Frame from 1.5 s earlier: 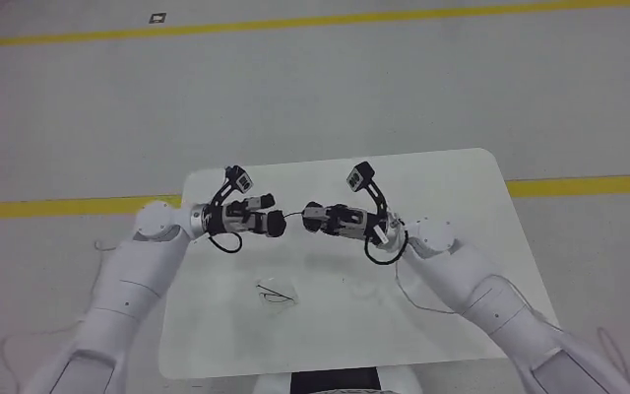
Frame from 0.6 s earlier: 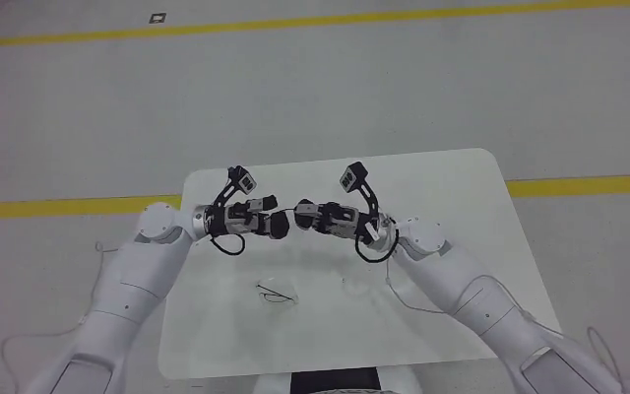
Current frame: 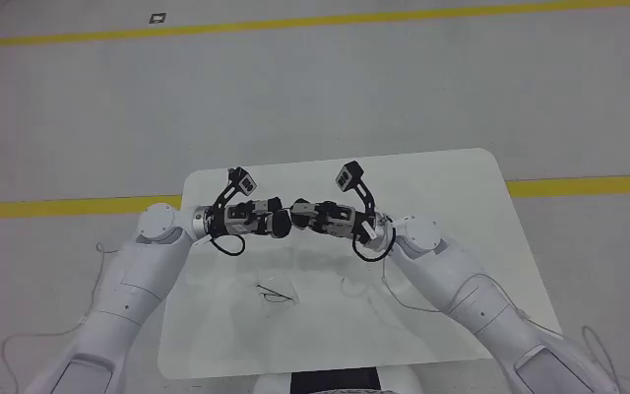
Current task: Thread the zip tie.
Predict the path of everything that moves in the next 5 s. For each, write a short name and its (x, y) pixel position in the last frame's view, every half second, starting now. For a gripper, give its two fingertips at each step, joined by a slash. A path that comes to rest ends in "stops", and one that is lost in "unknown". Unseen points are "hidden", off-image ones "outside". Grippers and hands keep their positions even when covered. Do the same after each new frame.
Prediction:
black zip tie: (285, 209) (285, 212) (285, 215) (289, 217) (286, 218) (284, 220) (282, 220) (280, 220) (279, 219) (269, 218) (257, 217)
robot's left gripper: (289, 225)/(276, 202) (290, 222)/(281, 207) (291, 220)/(286, 210) (292, 221)/(288, 211) (293, 221)/(288, 211) (293, 221)/(291, 215) (293, 220)/(291, 216) (293, 219)/(292, 218) (290, 216)/(290, 216) (285, 216)/(285, 216) (270, 217)/(270, 217)
robot's right gripper: (290, 208)/(290, 209) (287, 214)/(287, 215) (294, 216)/(294, 216) (301, 219)/(301, 220) (298, 220)/(298, 220) (295, 221)/(295, 222) (295, 221)/(295, 222) (293, 222)/(293, 223) (299, 214)/(299, 218) (321, 203)/(317, 230) (321, 203)/(317, 230)

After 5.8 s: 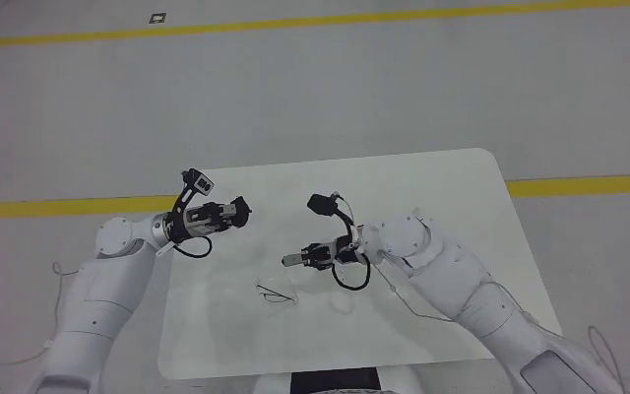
black zip tie: (235, 212) (235, 212) (229, 212) (223, 213) (218, 214) stops
robot's left gripper: (249, 208)/(248, 208) (249, 208)/(248, 208) (249, 208)/(248, 208) (230, 207)/(230, 207) stops
robot's right gripper: (282, 262)/(317, 259) (275, 284)/(315, 267) (261, 295)/(303, 274) (261, 295)/(303, 274) (256, 305)/(297, 271) (257, 309)/(297, 269) (251, 311)/(290, 270) (248, 315)/(285, 270) (263, 298)/(271, 287) (270, 296)/(277, 288) (277, 290)/(285, 281)

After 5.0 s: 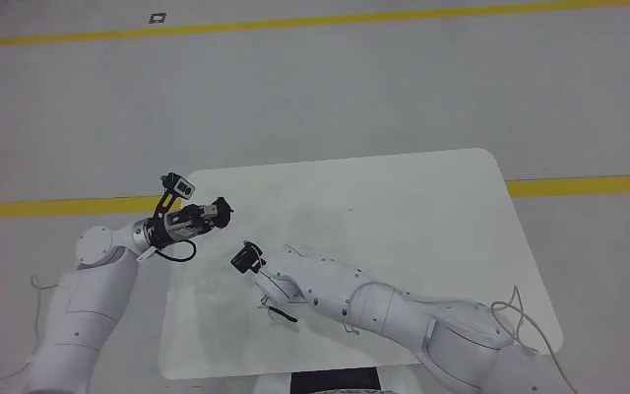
black zip tie: (218, 214) (218, 214) (218, 214) (218, 214) (218, 214) (218, 214) (218, 214) (218, 214) (220, 214) (231, 213) (242, 212)
black zip tie: hidden hidden hidden hidden hidden (274, 274) (272, 253) (270, 227) (268, 205) (268, 198) (268, 190)
robot's left gripper: (230, 208)/(230, 208) (230, 208)/(230, 208) (230, 208)/(230, 208) (230, 208)/(230, 208) (230, 208)/(230, 208) (230, 208)/(230, 208) (230, 208)/(230, 208) (230, 208)/(230, 208) (231, 208)/(231, 208) (258, 205)/(258, 205) (258, 205)/(258, 205)
robot's right gripper: (277, 290)/(285, 281) (276, 293)/(280, 287) (276, 293)/(279, 289) (278, 290)/(279, 290) (276, 286)/(277, 285) (276, 277)/(277, 276) (273, 267)/(274, 266) (270, 223)/(270, 223) (267, 206)/(268, 206) (271, 178)/(272, 178) (268, 187)/(269, 186)

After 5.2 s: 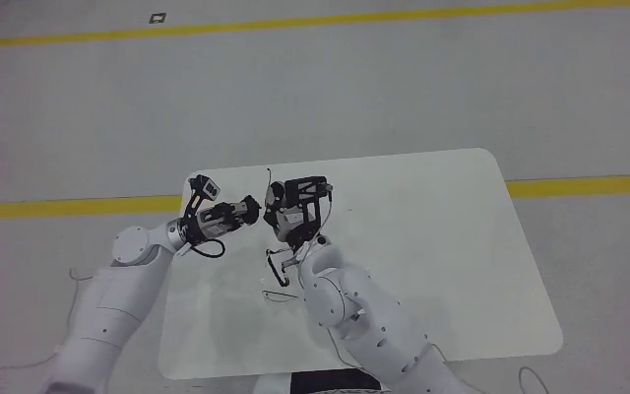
black zip tie: (268, 187) (265, 190) (265, 189) (265, 188) (264, 189) (266, 191) (266, 193) (264, 196) (262, 198) (261, 203) (261, 207)
robot's right gripper: (268, 187)/(269, 187) (265, 190)/(265, 190) (265, 189)/(265, 189) (265, 188)/(266, 188) (264, 189)/(265, 189) (267, 191)/(267, 191) (267, 193)/(267, 193) (264, 196)/(264, 196) (262, 198)/(263, 198) (262, 201)/(262, 201) (244, 199)/(276, 191)

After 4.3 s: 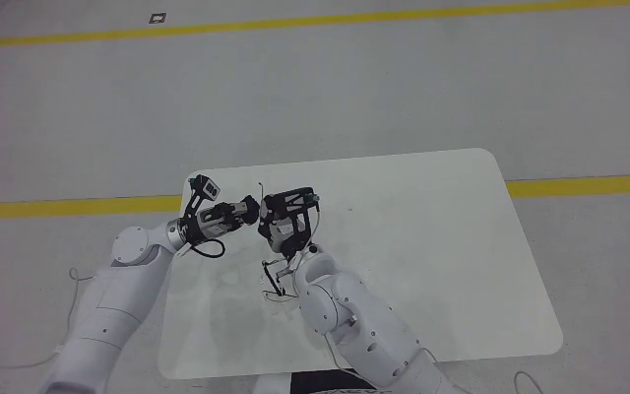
black zip tie: (246, 212) (246, 212) (246, 212) (246, 212) (242, 210) (236, 207) stops
black zip tie: (262, 200) (261, 207) (261, 206) (261, 205) (255, 201) (246, 195) (244, 192) stops
robot's left gripper: (258, 205)/(258, 205) (258, 205)/(258, 205) (258, 205)/(258, 205) (258, 205)/(258, 205) (258, 205)/(258, 205) (249, 197)/(249, 196) (236, 192)/(236, 191) (241, 190)/(241, 190) (247, 192)/(246, 191) stops
robot's right gripper: (261, 200)/(262, 200) (248, 201)/(274, 195) (258, 192)/(260, 192) (260, 195)/(261, 195) (260, 198)/(291, 192) (255, 208)/(303, 202) (257, 208)/(280, 221) (263, 201)/(262, 231) (270, 193)/(256, 230) (275, 184)/(250, 226) (256, 198)/(250, 208)

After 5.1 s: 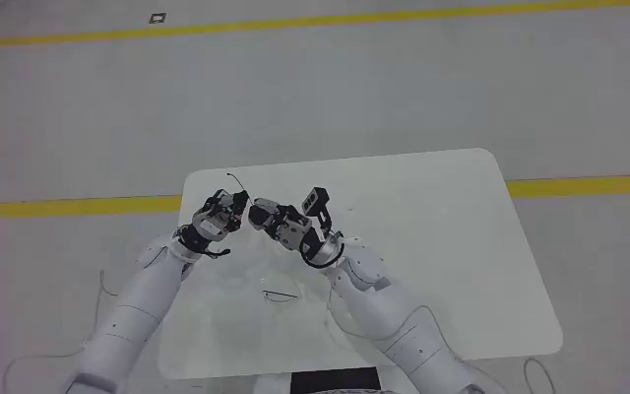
black zip tie: (243, 188) (247, 193) (251, 197) (255, 201) (258, 204) (258, 208) (252, 211) (248, 212) (247, 213) (248, 214) (251, 216)
robot's right gripper: (255, 199)/(251, 207) (254, 202)/(254, 202) (262, 200)/(261, 201) (266, 203)/(266, 203) (269, 206)/(269, 206) (268, 211)/(268, 211) (269, 213)/(269, 213) (273, 211)/(272, 211) (278, 198)/(273, 220) (309, 194)/(313, 212) (323, 190)/(331, 202)

